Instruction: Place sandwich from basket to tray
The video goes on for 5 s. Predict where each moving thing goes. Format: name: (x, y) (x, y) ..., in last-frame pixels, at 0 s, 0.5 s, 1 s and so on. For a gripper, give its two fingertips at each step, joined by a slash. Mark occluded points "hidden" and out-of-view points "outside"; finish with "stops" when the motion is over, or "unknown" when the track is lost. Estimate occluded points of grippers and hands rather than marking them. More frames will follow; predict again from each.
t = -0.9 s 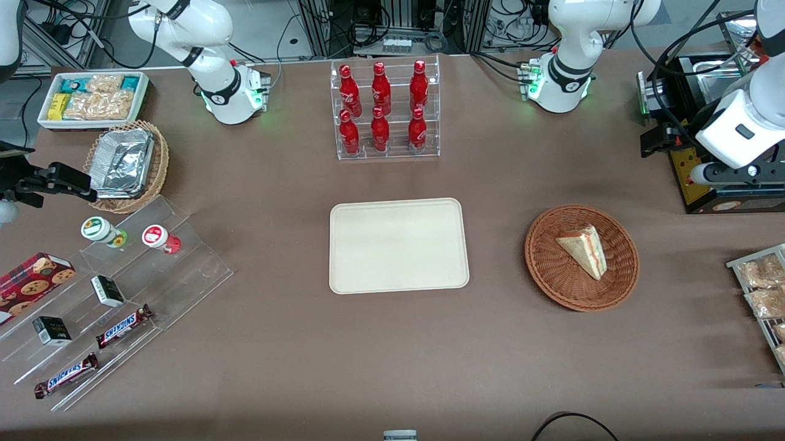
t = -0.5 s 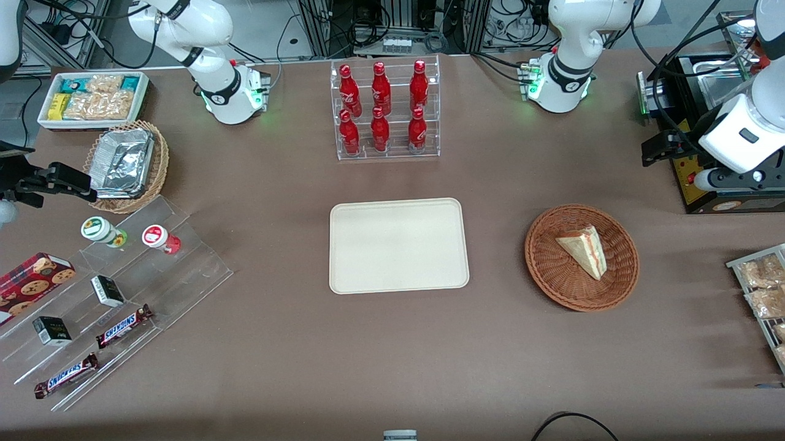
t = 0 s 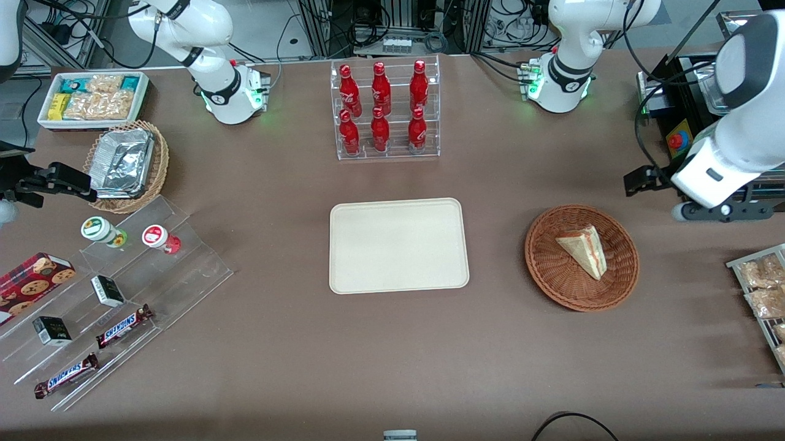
triangular sandwich: (585, 250) (585, 250) (585, 250) (585, 250) (585, 250) (585, 250) (586, 248) (563, 247) (504, 249) (441, 250) (410, 245)
gripper: (629, 193)/(675, 192) (604, 216)/(644, 211) (588, 235)/(622, 224) (581, 249)/(606, 229) (577, 250)/(601, 229) (572, 251)/(592, 233) (580, 242)/(588, 236) (563, 234)/(568, 231) (496, 235)/(503, 234) (438, 233)/(444, 232) (408, 229)/(415, 229)

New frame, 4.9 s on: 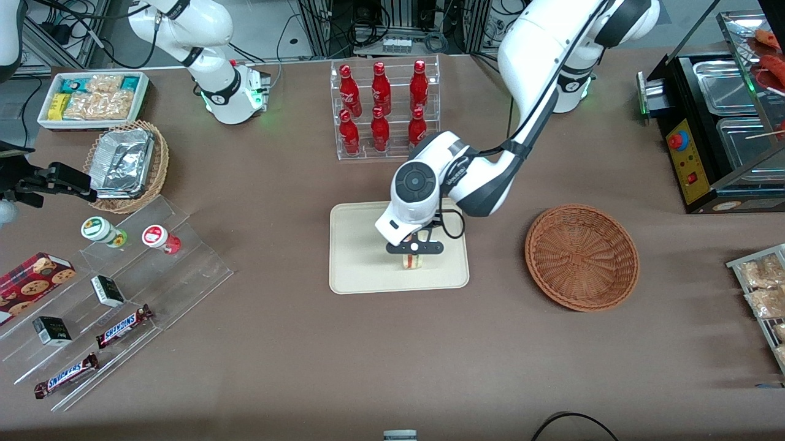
gripper: (412, 229)/(418, 229) (397, 226)/(403, 225) (394, 229)/(399, 228) (395, 232)/(401, 232) (389, 237)/(407, 235) (379, 236)/(413, 233) (397, 233)/(435, 228) (446, 253)/(486, 243) (521, 252)/(564, 244) (584, 225)/(630, 222) (617, 182)/(665, 180)

